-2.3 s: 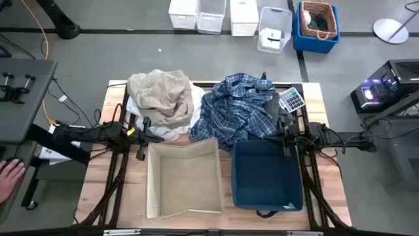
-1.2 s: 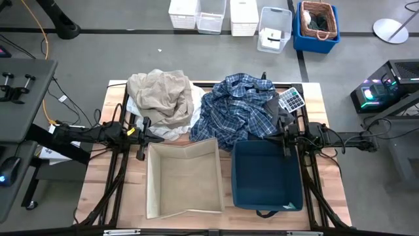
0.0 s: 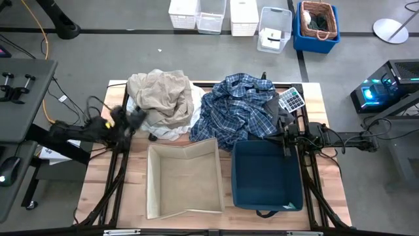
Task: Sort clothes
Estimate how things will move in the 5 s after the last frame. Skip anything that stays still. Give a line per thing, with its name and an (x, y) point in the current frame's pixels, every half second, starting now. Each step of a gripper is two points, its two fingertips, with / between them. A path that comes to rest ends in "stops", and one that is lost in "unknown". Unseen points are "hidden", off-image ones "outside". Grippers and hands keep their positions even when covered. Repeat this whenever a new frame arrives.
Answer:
beige garment: (162, 98) (162, 98) (162, 99) (163, 101) (166, 100) (156, 95) (141, 119) (164, 153) (185, 155) (184, 165) (182, 162)
left gripper: (147, 115)/(145, 111) (159, 101)/(164, 94) (164, 103)/(178, 91) (169, 104)/(177, 98) (170, 98)/(172, 96) (135, 87)/(136, 85) (114, 96)/(114, 94) (168, 118)/(168, 116) (181, 150)/(182, 148) (181, 181)/(183, 179) (182, 187)/(186, 183)

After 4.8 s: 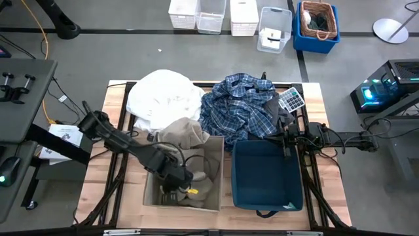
beige garment: (182, 163) (182, 162) (183, 161) (183, 162) (183, 163) (184, 166) (184, 170) (185, 174) stops
left gripper: (183, 187)/(185, 186) (181, 186)/(187, 178) (175, 160)/(186, 153) (169, 120)/(183, 117) (177, 122)/(183, 121) (178, 135)/(182, 132) (174, 150)/(180, 144) (170, 165)/(179, 155) (162, 98)/(174, 87) (164, 102)/(179, 89) (169, 104)/(178, 97)

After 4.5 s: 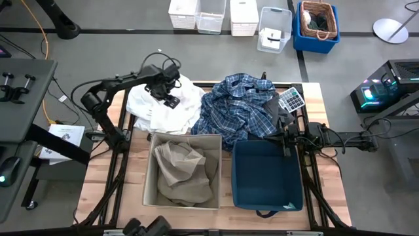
beige garment: (184, 174) (184, 174) (184, 174) (184, 174) (184, 174) hidden hidden (183, 174) (177, 171) (167, 164) (165, 163)
white garment: (165, 104) (166, 105) (167, 105) (176, 101) (185, 78) (187, 144) (184, 160) (184, 163) (178, 162) (168, 157) (165, 156)
beige fabric bin: (183, 171) (183, 171) (183, 171) (183, 171) (183, 171) (183, 171) (182, 171) (181, 171) (175, 167) (165, 161) (163, 160)
left gripper: (164, 102)/(179, 89) (169, 104)/(178, 97) (175, 107)/(177, 105) (178, 99)/(179, 97) (164, 79)/(164, 77) (160, 118)/(160, 116) (164, 162)/(165, 160) (176, 181)/(178, 179) (177, 178)/(179, 176) (170, 169)/(172, 168) (168, 170)/(175, 163)

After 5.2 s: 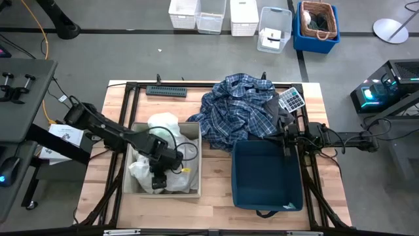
white garment: (164, 157) (164, 157) (164, 157) (164, 157) (164, 157) (164, 157) (164, 158) (164, 158) (164, 158) (164, 161) (164, 165)
left gripper: (168, 172)/(178, 161) (164, 146)/(175, 140) (160, 120)/(171, 120) (158, 113)/(166, 114) (156, 118)/(161, 118) (158, 128)/(160, 125) (166, 149)/(171, 143) (156, 135)/(164, 124) (156, 132)/(161, 126) (162, 144)/(164, 142) (168, 170)/(171, 168)

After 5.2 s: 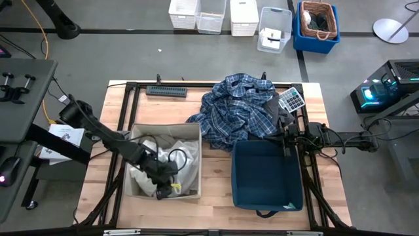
blue plaid shirt: (235, 111) (235, 111) (235, 111) (235, 111) (235, 111) (235, 111) (235, 111) (235, 112) (235, 113) (240, 108) (257, 153)
left gripper: (171, 180)/(174, 178) (167, 166)/(175, 153) (170, 151)/(177, 138) (181, 110)/(174, 103) (175, 87)/(168, 79) (177, 90)/(173, 82) (180, 98)/(176, 90) (178, 96)/(174, 89) (177, 94)/(174, 87) (176, 92)/(172, 86) (176, 90)/(171, 84)
right gripper: (264, 137)/(264, 139) (264, 137)/(264, 139) (264, 137)/(264, 139) (264, 137)/(264, 139) (286, 109)/(285, 111) (255, 101)/(254, 106) (239, 97)/(239, 109) (234, 101)/(235, 114) (232, 111)/(232, 116) (260, 92)/(260, 95) (284, 133)/(285, 135)

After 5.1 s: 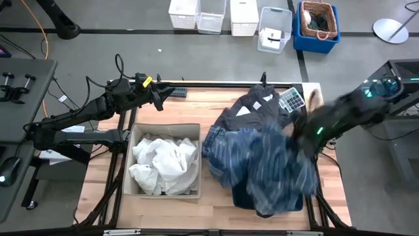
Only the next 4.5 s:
blue plaid shirt: (261, 165) (258, 170) (257, 170) (257, 170) (258, 170) (261, 169) (264, 168) (266, 171) (276, 178) (270, 178)
left gripper: (175, 89)/(171, 84) (175, 87)/(170, 82) (175, 87)/(170, 82) (175, 88)/(171, 82) (173, 85)/(171, 79) (173, 84)/(170, 78) stops
right gripper: (288, 145)/(289, 147) (266, 160)/(269, 164) (253, 144)/(260, 157) (224, 113)/(231, 122) (215, 122)/(224, 131) (233, 120)/(239, 126) (252, 119)/(254, 121) (266, 182)/(268, 184) (266, 180)/(268, 182) (258, 177)/(265, 187)

